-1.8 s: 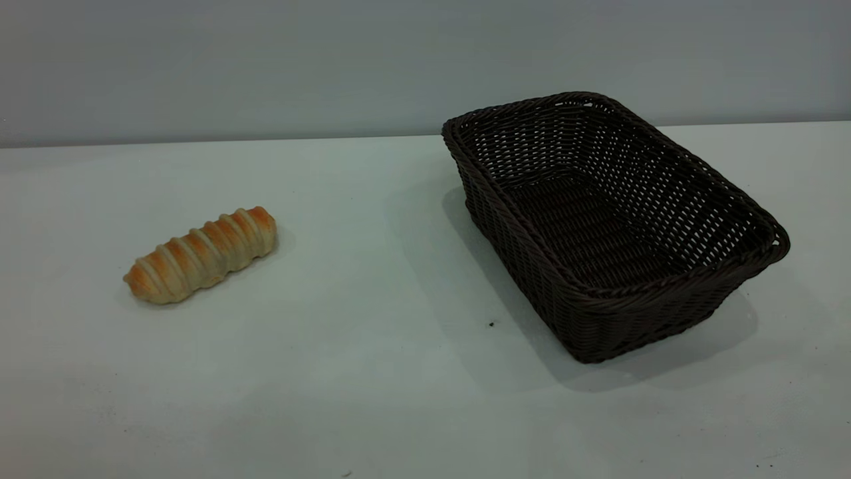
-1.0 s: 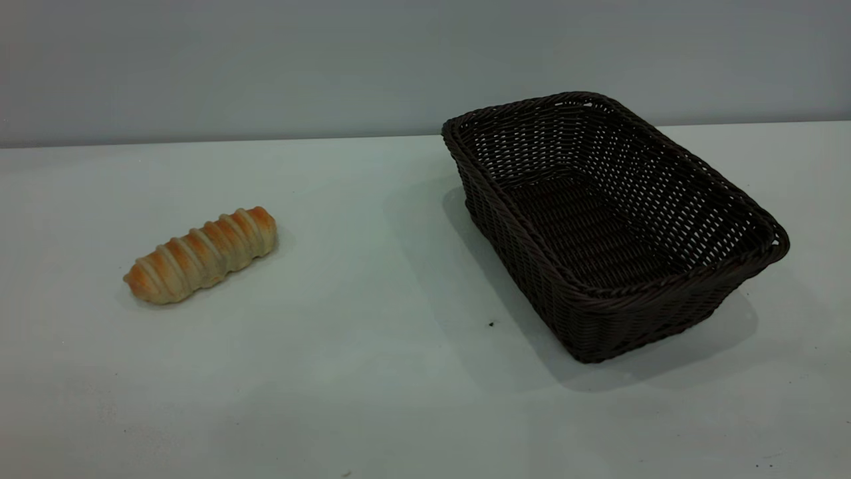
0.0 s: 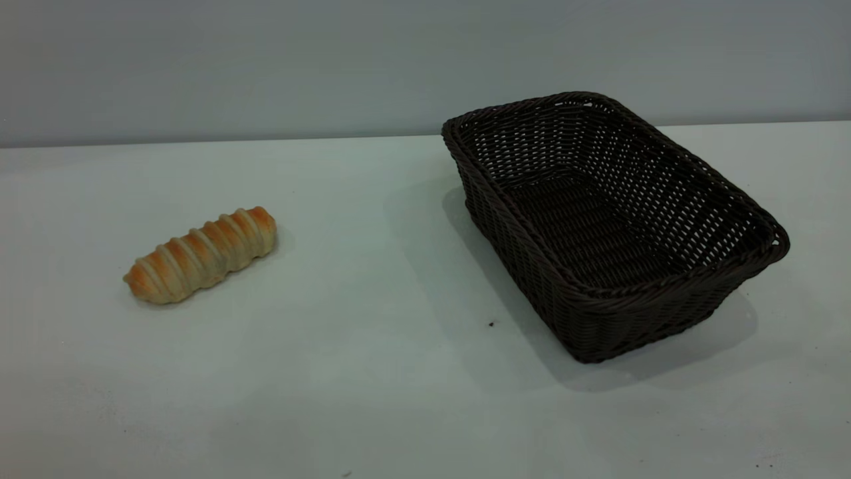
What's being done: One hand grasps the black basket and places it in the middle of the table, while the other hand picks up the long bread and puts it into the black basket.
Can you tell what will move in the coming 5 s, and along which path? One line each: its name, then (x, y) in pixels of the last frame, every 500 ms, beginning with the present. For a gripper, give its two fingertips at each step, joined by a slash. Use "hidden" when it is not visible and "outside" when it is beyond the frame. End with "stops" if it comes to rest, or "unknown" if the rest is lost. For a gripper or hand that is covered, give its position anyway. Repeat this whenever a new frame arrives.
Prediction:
black wicker basket: (606, 225) (606, 225) (606, 225) (606, 225) (606, 225) (606, 225) (606, 225) (600, 222) (559, 213) (484, 244) (423, 273)
robot's right gripper: outside outside outside outside outside (782, 176)/(825, 204) (738, 233)/(777, 263) (690, 259)/(725, 289) (693, 280)/(700, 287) (632, 221)/(641, 227) (563, 240)/(572, 242)

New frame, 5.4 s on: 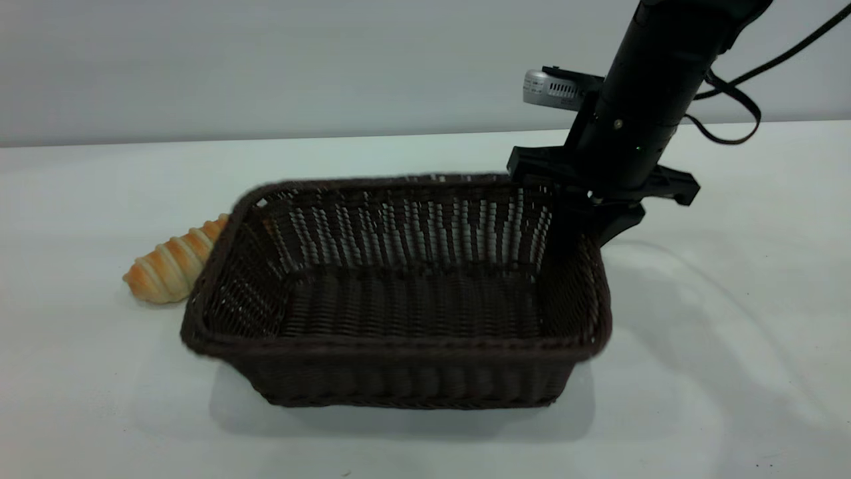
long ridged bread: (201, 255) (201, 255) (201, 255) (201, 255) (201, 255) (201, 255) (200, 245) (197, 46) (368, 1) (455, 120) (452, 284)
robot's left gripper: outside outside outside outside (79, 147)/(126, 153) (157, 249)/(188, 260) (168, 248)/(171, 250) (129, 31)/(132, 32) outside (415, 133)/(417, 133) (397, 189)/(412, 190)
robot's right gripper: (553, 255)/(568, 257) (602, 164)/(655, 171) (757, 70)/(817, 55) (850, 74)/outside outside outside stops

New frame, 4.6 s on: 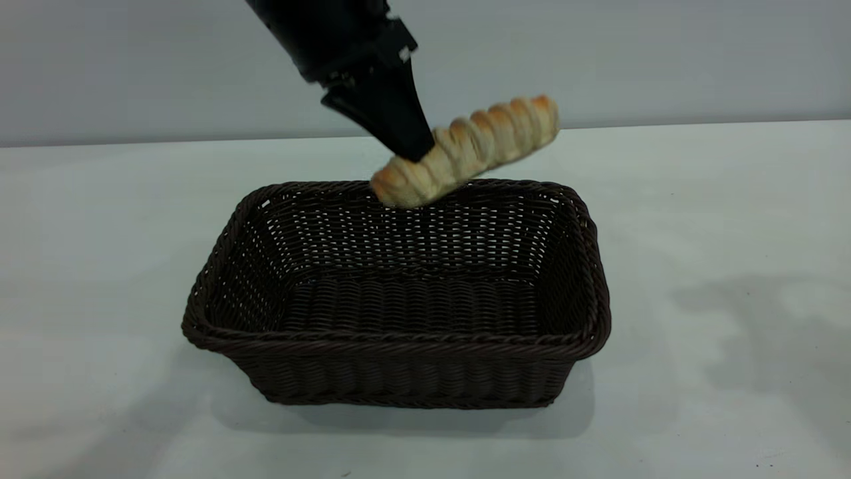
long ridged bread: (464, 152) (450, 310) (453, 322) stops
robot's left gripper: (415, 150)/(417, 150) (391, 193)/(413, 193) (322, 49)/(368, 53) outside outside outside outside outside outside outside outside

